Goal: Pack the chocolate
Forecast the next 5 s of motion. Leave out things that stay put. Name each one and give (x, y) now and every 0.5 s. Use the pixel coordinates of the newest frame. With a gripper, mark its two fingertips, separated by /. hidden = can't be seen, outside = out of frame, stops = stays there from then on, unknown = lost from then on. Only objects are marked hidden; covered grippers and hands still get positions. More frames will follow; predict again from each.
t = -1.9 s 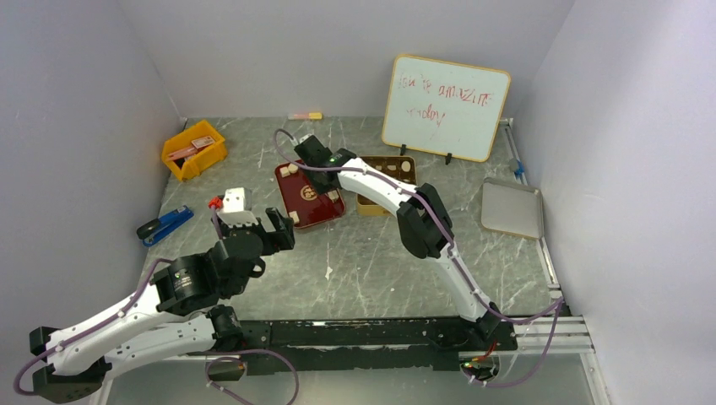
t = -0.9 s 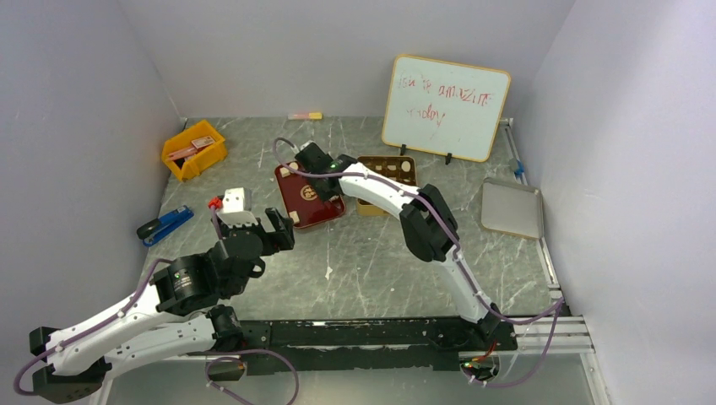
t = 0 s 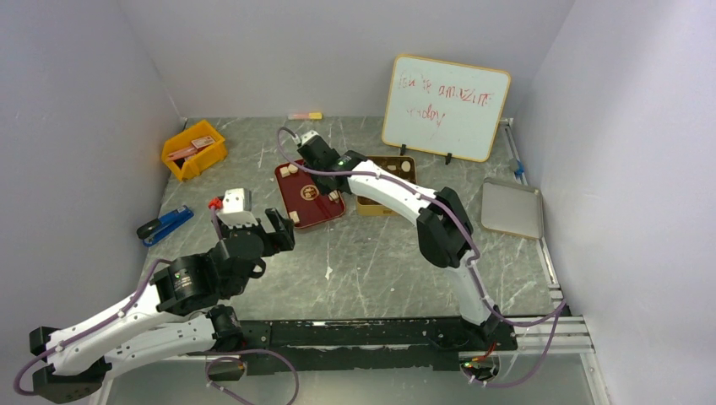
pink-tipped metal tongs: (320, 185) (319, 187) (316, 190) (315, 188) (315, 189) (327, 190) (340, 183) (375, 191) (385, 199) stops
rounded white chocolate: hidden hidden hidden hidden hidden hidden (331, 156) hidden (378, 165) stops
robot's right gripper: (325, 186)/(330, 183) (323, 190)/(330, 185) (321, 193)/(328, 189) (318, 190)/(325, 186) (321, 191)/(324, 189) (329, 187)/(333, 185) (348, 187)/(352, 185) (383, 208)/(388, 207) (392, 219)/(397, 217) stops

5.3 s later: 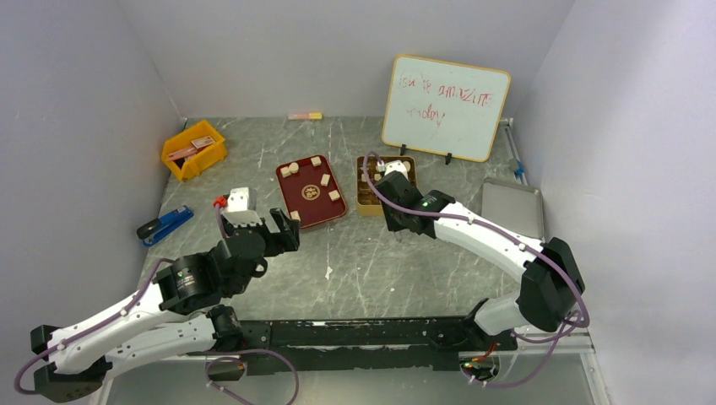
pink-tipped metal tongs: (388, 199) (388, 200) (388, 201) (388, 202) (386, 199) (382, 193) (376, 187) (343, 184) (332, 191) (329, 194) (327, 196)
robot's right gripper: (392, 220)/(397, 218) (393, 221)/(398, 220) (393, 224)/(399, 222) (392, 224)/(399, 222) (392, 224)/(398, 222) (391, 224)/(397, 222) (376, 208)/(381, 206) (346, 202)/(351, 200) (331, 206)/(337, 205) stops

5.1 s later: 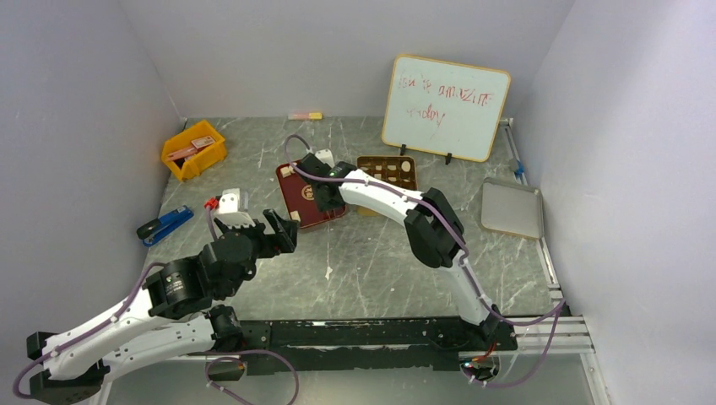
pink-tipped metal tongs: (327, 197) (327, 197) (329, 195) (333, 187) (352, 186) (369, 192) (375, 198) (376, 201) stops
robot's right gripper: (327, 207)/(335, 205) (326, 205)/(332, 203) (332, 206)/(338, 204) (333, 198)/(339, 196) (356, 202)/(362, 201) (372, 211)/(379, 209) (377, 218)/(384, 217) stops

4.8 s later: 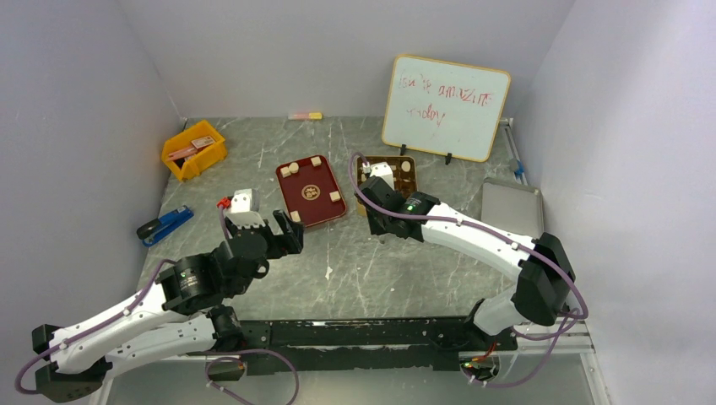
pink-tipped metal tongs: (375, 204) (375, 204) (374, 205) (374, 205) (374, 205) (374, 206) (374, 206) (374, 206) (373, 204) (411, 191) (432, 192)
robot's right gripper: (375, 222)/(381, 221) (375, 223)/(381, 221) (375, 224)/(381, 223) (375, 225)/(381, 223) (375, 225)/(381, 224) (376, 226)/(382, 224) (375, 226)/(382, 225) (375, 226)/(382, 225) (375, 225)/(381, 224) (389, 205)/(395, 205) (438, 206)/(443, 206)

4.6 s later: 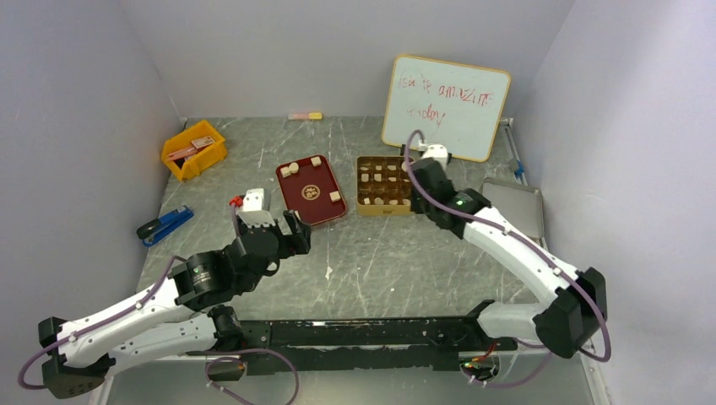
pink-tipped metal tongs: (426, 186) (434, 195) (437, 201) stops
robot's left gripper: (277, 228)/(309, 226) (281, 229)/(312, 226) (284, 230)/(316, 229) (285, 231)/(317, 229) (287, 230)/(319, 229) (294, 234)/(325, 233) (302, 239)/(331, 239) (307, 240)/(336, 240) stops
robot's right gripper: (415, 198)/(420, 198) (438, 212)/(442, 212) (437, 217)/(441, 217) (434, 215)/(444, 216) (434, 193)/(446, 195) (461, 194)/(473, 198) (476, 202)/(488, 206) (476, 210)/(487, 215) (476, 204)/(483, 208) (478, 204)/(478, 204) (471, 200)/(472, 200)

